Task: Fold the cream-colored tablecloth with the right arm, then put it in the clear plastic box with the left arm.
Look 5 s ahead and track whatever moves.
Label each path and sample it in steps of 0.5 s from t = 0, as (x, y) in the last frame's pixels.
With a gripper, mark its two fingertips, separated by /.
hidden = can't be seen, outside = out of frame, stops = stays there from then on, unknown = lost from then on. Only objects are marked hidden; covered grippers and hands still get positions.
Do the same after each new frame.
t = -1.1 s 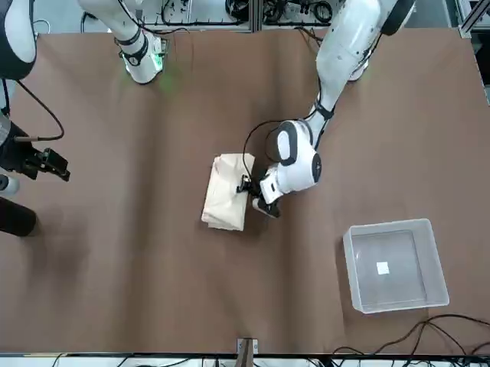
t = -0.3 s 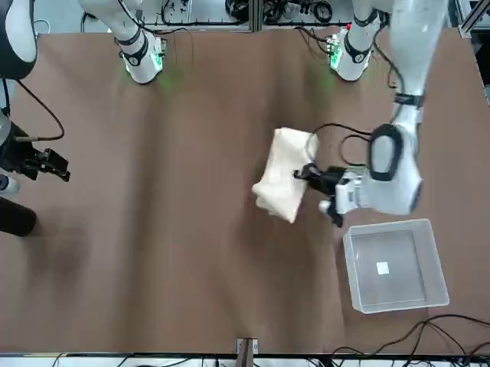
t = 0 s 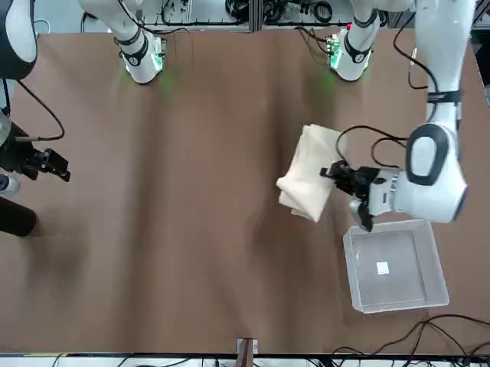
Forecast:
cream-colored folded tablecloth: (312, 173) (354, 181) (383, 204) (386, 213) (390, 222) (391, 237) (392, 252) (395, 264) (393, 267) stops
right gripper: (322, 170)/(321, 175) (367, 179)/(367, 183) (395, 199)/(394, 203) (399, 209)/(398, 213) (403, 218)/(402, 223) (404, 237)/(403, 241) (405, 257)/(404, 262) (407, 268)/(406, 273) (404, 273)/(404, 277) (403, 267)/(402, 274) (408, 245)/(407, 255)

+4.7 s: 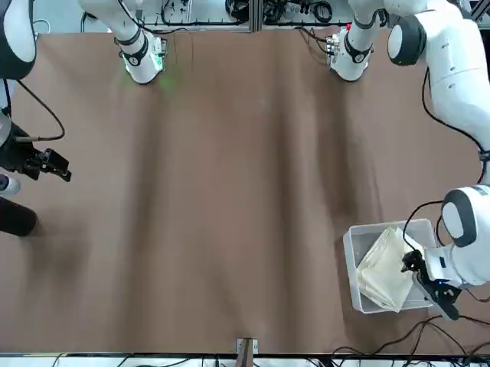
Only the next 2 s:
right gripper: (403, 261)/(402, 271) (412, 231)/(410, 241) (420, 191)/(419, 200) (411, 149)/(411, 158) (410, 138)/(411, 146)

